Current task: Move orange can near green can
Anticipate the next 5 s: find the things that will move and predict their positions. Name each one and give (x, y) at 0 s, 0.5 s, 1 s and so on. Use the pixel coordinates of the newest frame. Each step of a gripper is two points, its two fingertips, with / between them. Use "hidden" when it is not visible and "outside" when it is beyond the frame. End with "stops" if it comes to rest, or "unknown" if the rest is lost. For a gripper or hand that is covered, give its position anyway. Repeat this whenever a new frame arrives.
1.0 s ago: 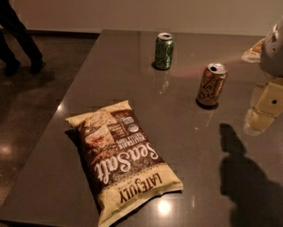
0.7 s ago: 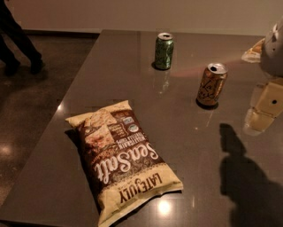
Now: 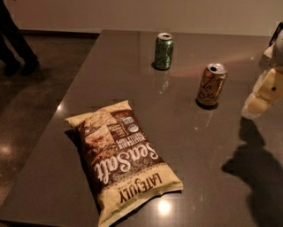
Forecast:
orange soda can: (212, 85) (212, 85) (212, 85) (212, 85) (212, 85) (211, 84) (210, 82) (204, 69) (199, 58) (192, 56) (185, 54)
robot gripper: (247, 115)/(262, 63) (235, 98)/(253, 70) (216, 89)/(233, 69) (203, 87)/(219, 69) (199, 90)/(216, 71) (200, 88)/(214, 73) (204, 82)/(211, 74) (197, 69)/(205, 62) (191, 58)/(199, 51) (185, 56)/(193, 50) (179, 54)/(187, 48)

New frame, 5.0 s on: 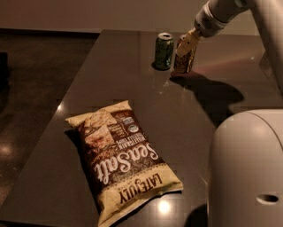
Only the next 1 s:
orange soda can: (185, 54) (181, 55) (179, 58)
robot gripper: (179, 54)/(187, 48) (175, 55)/(183, 49) (172, 58)/(180, 51)

